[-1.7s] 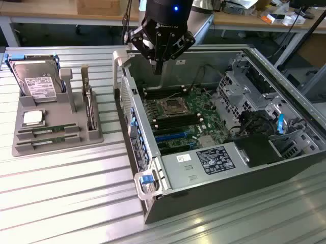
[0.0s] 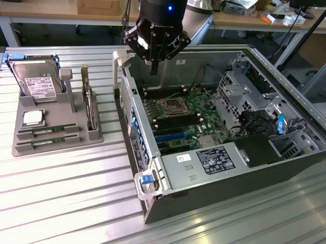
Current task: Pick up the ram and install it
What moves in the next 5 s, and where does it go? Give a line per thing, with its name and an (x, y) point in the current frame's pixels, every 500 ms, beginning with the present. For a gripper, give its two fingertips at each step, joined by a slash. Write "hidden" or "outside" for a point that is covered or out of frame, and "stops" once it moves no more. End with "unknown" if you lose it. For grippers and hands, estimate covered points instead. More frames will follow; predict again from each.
gripper: (152, 73)/(152, 73) (149, 73)/(148, 73) (146, 73)/(146, 73) (142, 73)/(142, 73) (139, 73)/(139, 73) (135, 74)/(135, 74) (131, 74)/(130, 74) (127, 74)/(126, 74) (123, 74)/(123, 74) (115, 75)/(114, 75) (107, 75)/(107, 75)

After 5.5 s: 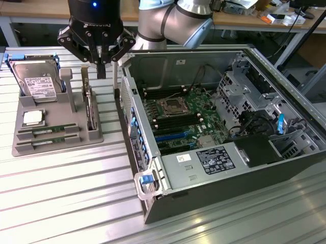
gripper: (102, 76)/(102, 76) (100, 76)/(100, 76) (97, 76)/(97, 76) (94, 76)/(93, 76) (88, 77)/(88, 77) (85, 77)/(84, 77) (80, 77)/(80, 77) (77, 77)/(77, 77) (74, 78)/(73, 78) (71, 78)/(70, 78) (68, 78)/(68, 78)

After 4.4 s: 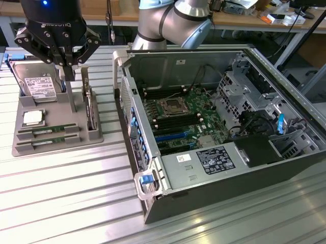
gripper: (72, 78)/(71, 78) (69, 78)/(68, 78) (65, 78)/(65, 78) (61, 79)/(61, 79) (58, 79)/(57, 79) (50, 79)/(50, 79) (46, 80)/(45, 80) (43, 80)/(43, 80) (39, 80)/(39, 80) (36, 80)/(35, 80) (36, 80)/(35, 80)

